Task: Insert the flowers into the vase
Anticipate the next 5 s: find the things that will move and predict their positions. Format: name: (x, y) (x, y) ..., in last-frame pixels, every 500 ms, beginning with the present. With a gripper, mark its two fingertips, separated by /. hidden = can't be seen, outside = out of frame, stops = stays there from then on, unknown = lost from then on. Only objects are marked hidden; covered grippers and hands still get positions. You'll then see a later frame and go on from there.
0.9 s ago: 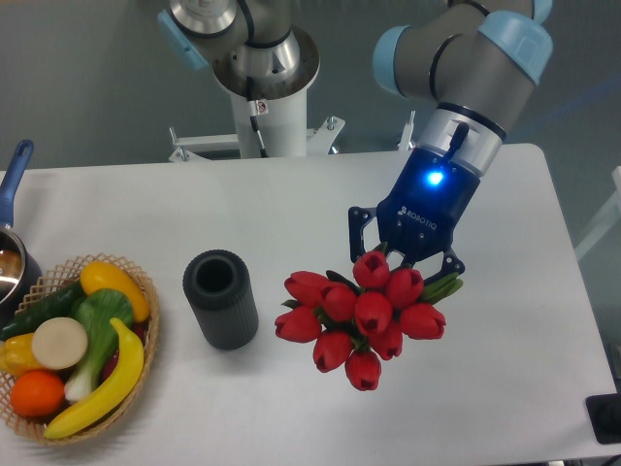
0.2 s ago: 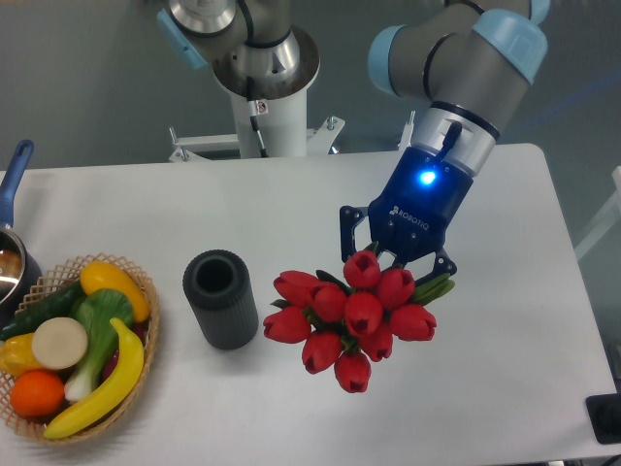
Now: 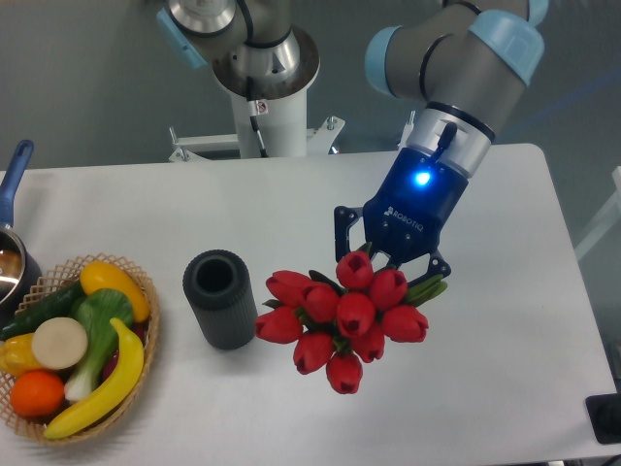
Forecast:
red tulip bouquet: (344, 317) (303, 317) (233, 275) (204, 237) (175, 200) (181, 210) (187, 220) (194, 234) (200, 249) stops
gripper: (363, 321)/(343, 309) (330, 324)/(311, 311) (256, 302)/(240, 286) (204, 253)/(192, 236) (181, 242)/(170, 226) (181, 247)/(171, 231) (185, 255)/(175, 239) (200, 265)/(190, 250) (205, 278)/(195, 263) stops

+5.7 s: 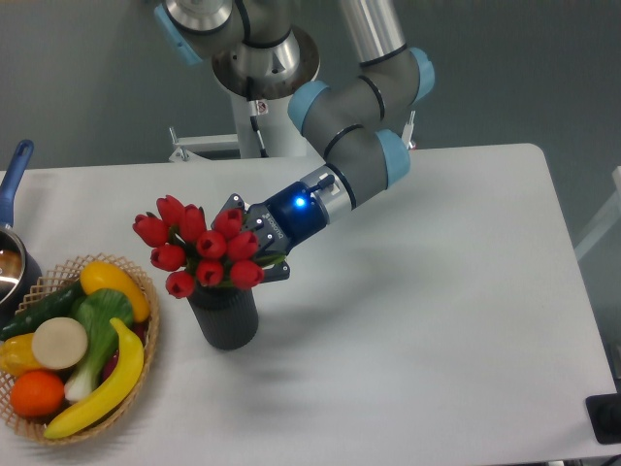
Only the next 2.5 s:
red tulip bouquet: (204, 253) (223, 249) (224, 249) (199, 263) (198, 259) (193, 260)
gripper: (211, 283)/(197, 262) (217, 286)/(198, 257) (220, 286)/(200, 257) (232, 291)/(201, 247) (237, 288)/(202, 240) (256, 271)/(219, 230)

